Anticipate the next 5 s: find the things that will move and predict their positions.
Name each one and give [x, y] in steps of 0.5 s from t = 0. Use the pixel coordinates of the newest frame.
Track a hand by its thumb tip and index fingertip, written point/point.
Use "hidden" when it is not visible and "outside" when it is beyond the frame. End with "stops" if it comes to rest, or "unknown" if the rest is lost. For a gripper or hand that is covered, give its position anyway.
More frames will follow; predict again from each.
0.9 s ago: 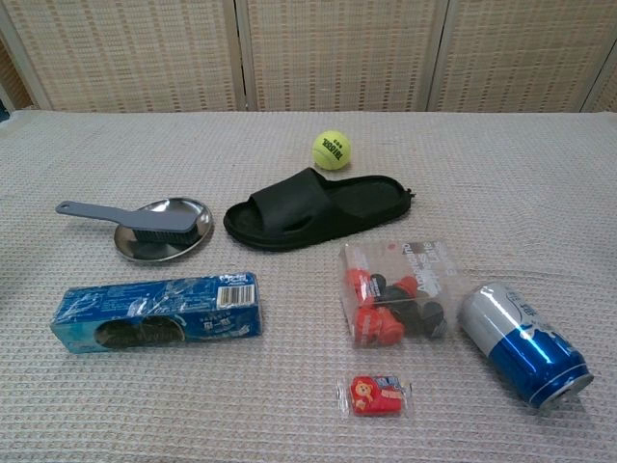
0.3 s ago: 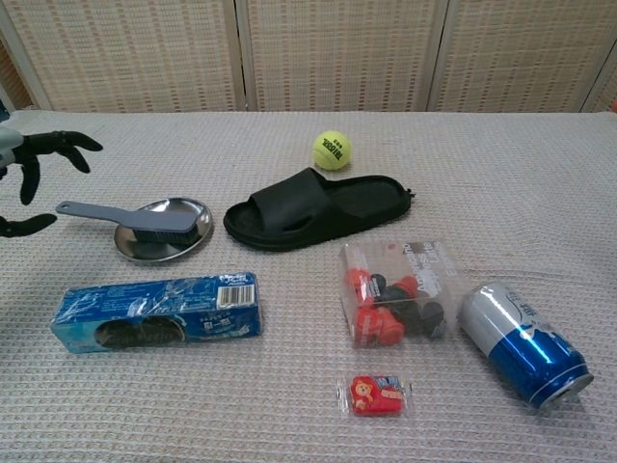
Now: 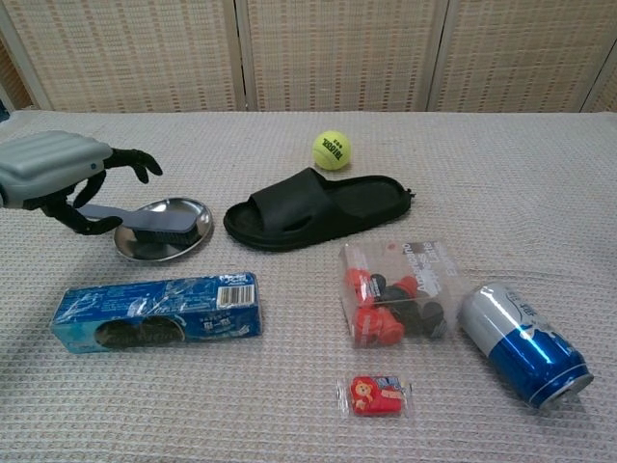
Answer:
grey scrubbing brush: [138, 221] [138, 221] [138, 221] [139, 222] [142, 217] [156, 196] [183, 173] [196, 169] [213, 171] [236, 175] [230, 179]
black slide sandal: [316, 210] [316, 210] [316, 210] [316, 210] [316, 210] [316, 210] [316, 210] [308, 211] [305, 209] stops
left robot hand: [121, 221]/[160, 174] [136, 232]/[172, 196] [127, 237]/[157, 209] [132, 234]/[156, 211] [136, 229]/[158, 206] [151, 208]/[171, 184] [181, 185]/[199, 159] [194, 180]/[211, 155] [210, 182]/[227, 157] [232, 187]/[249, 161] [224, 190]/[241, 165]
right robot hand: outside outside [615, 174]/[607, 124] [615, 182]/[600, 135] [615, 187]/[594, 140] [561, 190]/[524, 157] [465, 197]/[424, 189] [428, 194]/[391, 192] [410, 204]/[370, 191] [403, 210]/[363, 198] [404, 210]/[363, 201]

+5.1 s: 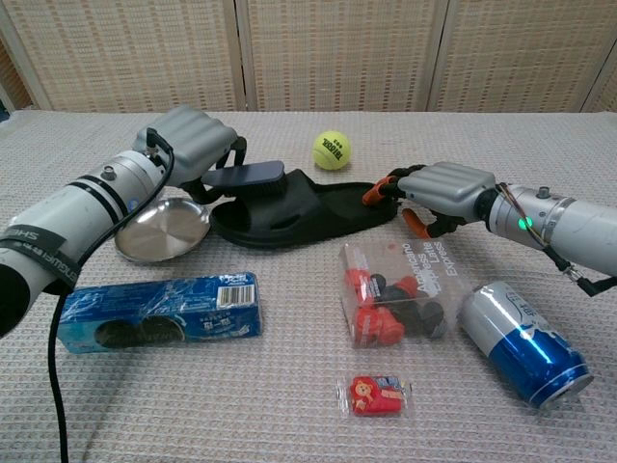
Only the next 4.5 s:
grey scrubbing brush: [228, 180] [243, 184] [238, 186] [233, 189] [226, 189] [207, 182] [163, 179] [111, 199] [122, 214] [137, 217]
left robot hand: [222, 191]/[238, 166] [228, 202]/[255, 171] [231, 198]/[251, 172] [229, 200]/[249, 174] [222, 197]/[242, 173] [205, 189]/[226, 167] [162, 188]/[183, 166] [107, 209]/[130, 186] [113, 223]/[141, 194] [125, 220]/[162, 176]
right robot hand: [404, 210]/[363, 202] [406, 212]/[365, 203] [409, 211]/[367, 203] [411, 211]/[371, 203] [413, 210]/[372, 202] [413, 202]/[370, 190] [414, 185]/[368, 143] [418, 176]/[372, 99] [430, 181]/[381, 101] [446, 185]/[395, 98]

